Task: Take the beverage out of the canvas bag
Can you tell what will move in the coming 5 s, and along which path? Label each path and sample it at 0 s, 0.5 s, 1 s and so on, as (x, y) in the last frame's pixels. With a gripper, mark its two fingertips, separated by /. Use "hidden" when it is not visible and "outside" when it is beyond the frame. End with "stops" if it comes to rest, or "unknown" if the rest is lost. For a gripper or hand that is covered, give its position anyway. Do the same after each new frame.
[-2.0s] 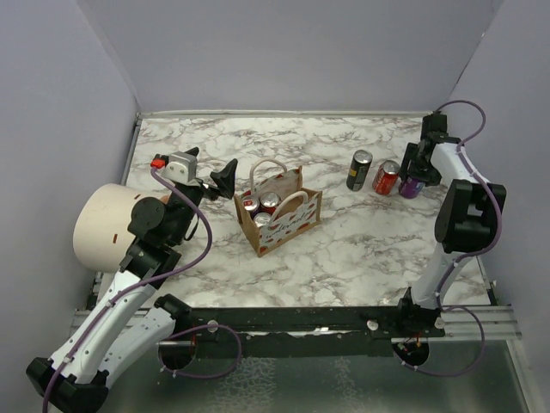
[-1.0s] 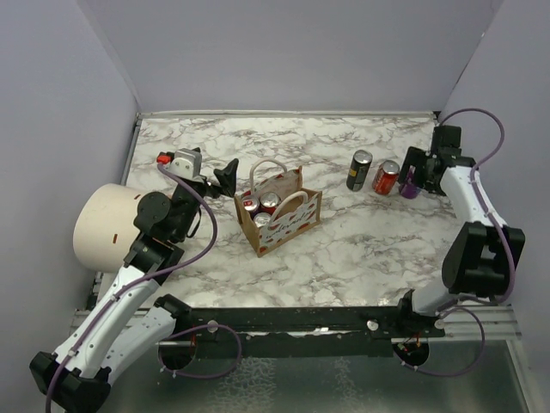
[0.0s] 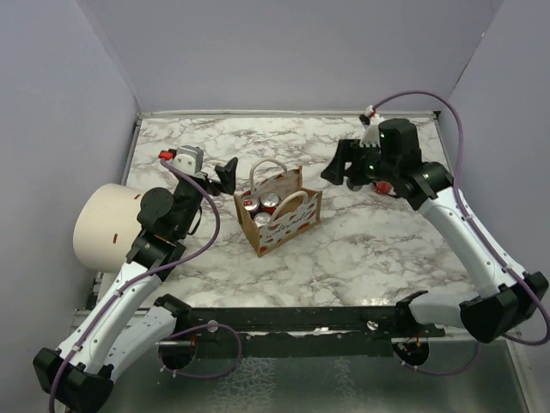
canvas bag with watermelon print: (278, 213) (278, 213) (278, 213) (277, 213) (276, 213) (277, 213) (283, 223) (289, 232) (288, 236) (286, 239) (289, 243)
red soda can: (269, 207) (269, 207) (270, 208) (272, 208) (272, 208) (277, 209) (280, 219) (284, 229) (282, 235) (281, 240) (284, 245)
slim silver can with red tab: (251, 210) (251, 210) (250, 210) (249, 211) (247, 212) (249, 213) (258, 214) (266, 215) (265, 216) (265, 217) (267, 222)
purple soda can: (263, 226) (263, 226) (263, 226) (262, 227) (261, 227) (262, 227) (263, 230) (264, 233) (263, 235) (262, 236) (264, 240)
robot's left gripper: (202, 147)/(236, 157) (202, 147)/(236, 157) (202, 147)/(236, 157) (202, 147)/(236, 157) (202, 147)/(237, 157) (202, 147)/(236, 157) (202, 147)/(236, 157) (202, 147)/(237, 157) (204, 148)/(238, 158) (229, 162)/(258, 179) (258, 194)/(274, 218)
robot's right gripper: (322, 174)/(343, 173) (268, 203)/(283, 195) (266, 210)/(286, 198) (261, 210)/(282, 197) (258, 208)/(276, 199) (262, 206)/(281, 197) (283, 207)/(303, 200) (279, 218)/(298, 210) (277, 236)/(292, 225) (275, 245)/(282, 228) (283, 250)/(286, 233)

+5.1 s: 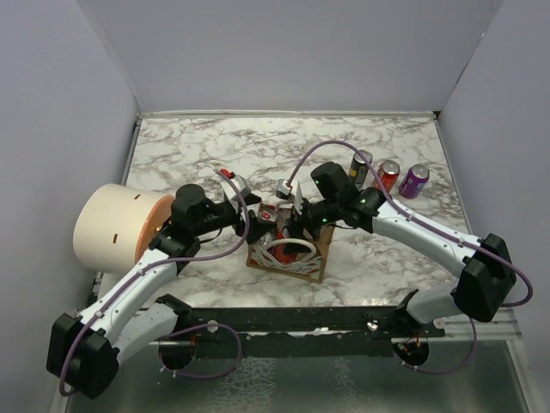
canvas bag with watermelon print: (290, 244) (289, 243) (286, 238) (289, 233) (286, 224) (281, 218) stops
red soda can: (285, 246) (284, 244) (284, 241) (281, 234) (287, 224) (334, 177) (351, 183) (357, 197) (361, 203) stops
slim silver can with red tab: (267, 223) (266, 223) (265, 217) (265, 214) (258, 211) (252, 208) stops
purple soda can: (265, 241) (264, 240) (262, 239) (265, 235) (262, 233) (260, 229) stops
robot's left gripper: (264, 200)/(277, 223) (285, 191)/(287, 196) (280, 185)/(280, 186) (277, 177)/(278, 177) (267, 173)/(268, 173) (259, 170)/(260, 171) stops
robot's right gripper: (283, 250)/(286, 233) (281, 246)/(284, 228) (280, 247)/(284, 231) (281, 239)/(286, 221) (284, 230)/(294, 213) (330, 172)/(354, 165) (358, 201)/(382, 201) (349, 202)/(370, 202) (353, 196)/(374, 197) (349, 195)/(380, 197) (331, 184)/(359, 182)

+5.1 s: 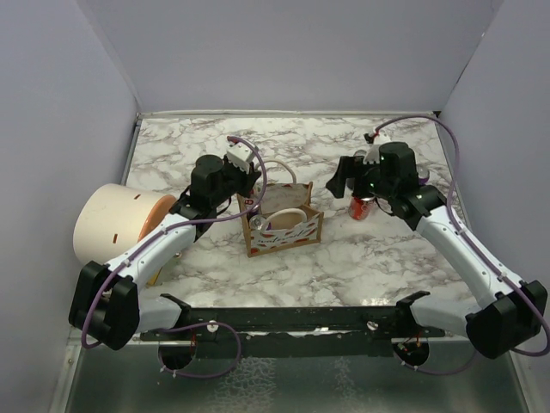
slim silver can with red tab: (252, 208) (252, 208) (253, 209) (253, 209) (253, 209) hidden hidden hidden hidden hidden (266, 194)
robot's right gripper: (326, 185)/(354, 182) (280, 189)/(294, 184) (274, 251)/(278, 248) (275, 253)/(283, 248) (270, 216)/(289, 207) (254, 214)/(271, 203) (248, 216)/(266, 204) (238, 215)/(258, 198) (231, 208)/(250, 191) (237, 207)/(248, 195) (253, 195)/(266, 184)

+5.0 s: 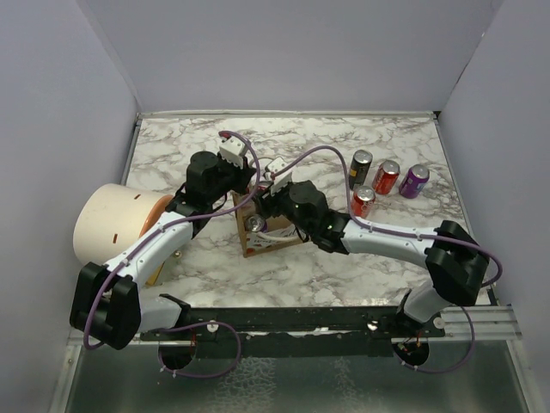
slim silver can with red tab: (266, 194) (290, 168) (342, 160) (336, 194) (336, 202) stops
robot's left gripper: (254, 167)/(255, 168) (252, 166)/(253, 167) (252, 166)/(253, 167) (252, 166)/(253, 167) (252, 166)/(253, 166) (246, 161)/(256, 166) (224, 155)/(248, 162) (200, 171)/(227, 174) (197, 176)/(225, 181) stops
robot's right gripper: (253, 195)/(267, 184) (280, 161)/(298, 152) (332, 147)/(351, 144) (330, 179)/(347, 175) (329, 189)/(345, 186) (325, 182)/(354, 178) (297, 187)/(323, 181) (245, 204)/(266, 196) (251, 217)/(272, 210) (239, 226)/(265, 216) (242, 227)/(262, 220)

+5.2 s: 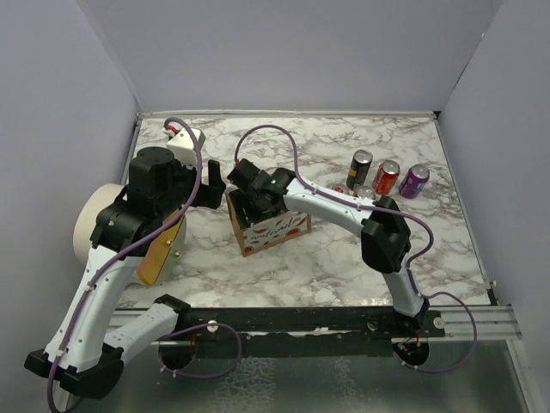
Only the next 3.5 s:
purple soda can: hidden (265, 204) (294, 192) (337, 227) (347, 244) stops
robot's left gripper: (196, 177)/(225, 185) (198, 175)/(227, 183) (200, 170)/(229, 177) (204, 169)/(233, 176) (207, 167)/(235, 174) (207, 166)/(235, 172) (207, 162)/(236, 165) (175, 140)/(213, 139)
robot's right gripper: (243, 227)/(262, 220) (247, 209)/(267, 201) (278, 181)/(302, 174) (335, 222)/(359, 221) (339, 234)/(360, 238) (337, 233)/(358, 238) (333, 216)/(365, 222) (373, 162)/(407, 166)

